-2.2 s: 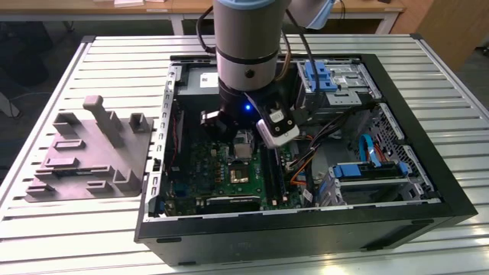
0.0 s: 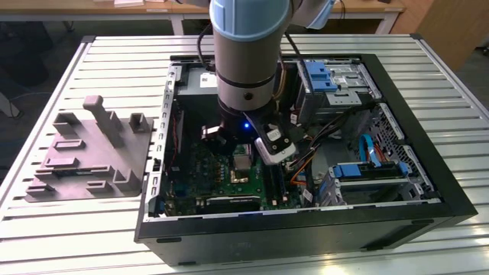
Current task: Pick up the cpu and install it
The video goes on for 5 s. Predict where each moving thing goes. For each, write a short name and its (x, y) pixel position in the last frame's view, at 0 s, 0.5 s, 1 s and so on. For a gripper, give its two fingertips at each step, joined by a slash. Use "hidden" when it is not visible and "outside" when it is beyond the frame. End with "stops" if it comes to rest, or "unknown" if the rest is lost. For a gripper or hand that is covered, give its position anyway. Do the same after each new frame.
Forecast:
square silver CPU: (241, 162) (241, 164) (241, 166) (241, 167) (241, 168) (240, 169) (240, 169) stops
gripper: (254, 163)/(235, 164) (254, 166)/(235, 167) (254, 168)/(235, 169) (254, 169)/(235, 170) (254, 169)/(235, 171) (252, 169)/(234, 171) (252, 170)/(233, 171) stops

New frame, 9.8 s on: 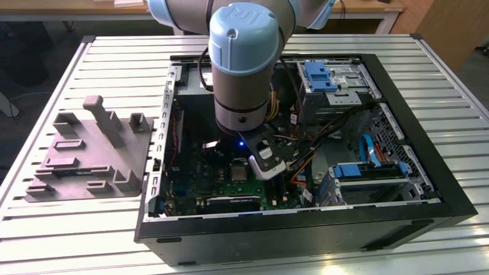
gripper: (250, 175)/(233, 176) (253, 174)/(231, 176) (253, 174)/(230, 175) (252, 174)/(231, 175) (250, 174)/(233, 175) (250, 174)/(233, 175) (252, 174)/(231, 175) (252, 172)/(231, 173) (249, 170)/(233, 171) (244, 169)/(238, 169) (241, 169)/(241, 169)

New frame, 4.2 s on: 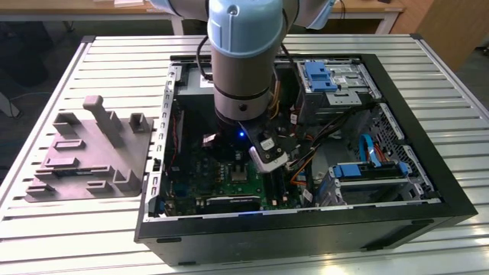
gripper: (247, 170)/(235, 170) (242, 169)/(239, 169) (241, 169)/(241, 169) (241, 169)/(241, 169) (241, 169)/(240, 169) (241, 169)/(240, 169) (241, 165)/(240, 165) (241, 160)/(240, 160) stops

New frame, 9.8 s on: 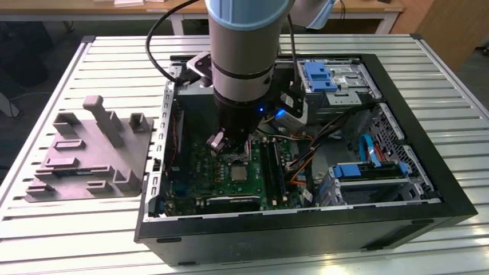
gripper: (240, 152)/(240, 153) (240, 152)/(240, 153) (243, 150)/(243, 150) (246, 149)/(246, 149) (246, 149)/(246, 149) (246, 150)/(246, 150) (247, 148)/(247, 149) (249, 146)/(249, 147) (252, 147)/(252, 147) stops

